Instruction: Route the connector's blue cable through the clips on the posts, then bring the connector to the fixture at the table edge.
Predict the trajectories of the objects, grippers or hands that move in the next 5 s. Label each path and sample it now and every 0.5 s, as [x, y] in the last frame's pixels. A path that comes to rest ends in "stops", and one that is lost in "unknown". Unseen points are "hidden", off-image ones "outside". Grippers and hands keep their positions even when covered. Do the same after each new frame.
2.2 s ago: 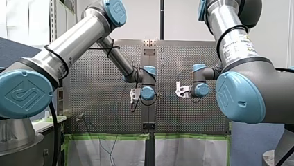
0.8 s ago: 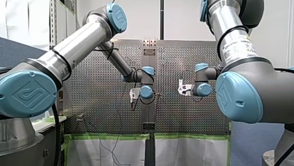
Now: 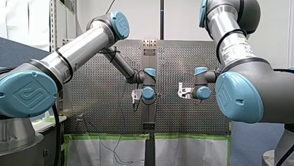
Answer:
robot's left gripper: [151, 95] [151, 93] [150, 93] [150, 94] [150, 96] [151, 94] [155, 98] [157, 96] [159, 96] stops

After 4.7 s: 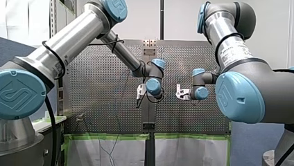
thin blue cable: [118, 115] [118, 115] [118, 114] [118, 114] [118, 114] [118, 114] [118, 114] [118, 114] [119, 114] [120, 112] [123, 107]
robot's left gripper: [159, 95] [160, 95] [162, 90] [155, 87] [150, 84] [145, 80] [141, 75] [134, 72] [132, 73] [132, 67] [132, 68]
robot's right gripper: [184, 96] [184, 96] [184, 96] [184, 96] [184, 96] [184, 96] [184, 97] [184, 97] [184, 96] [188, 89] [193, 77]

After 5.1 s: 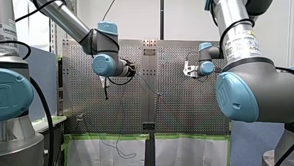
thin blue cable: [124, 106] [125, 101] [128, 98] stops
robot's left gripper: [133, 70] [132, 75] [130, 80] [130, 78] [127, 74] [130, 75] [125, 78] [133, 80] [136, 78] stops
robot's right gripper: [194, 75] [204, 65] [215, 59] [220, 52] [217, 61] [216, 69] [221, 69] [221, 65] [216, 68] [216, 70] [221, 70]

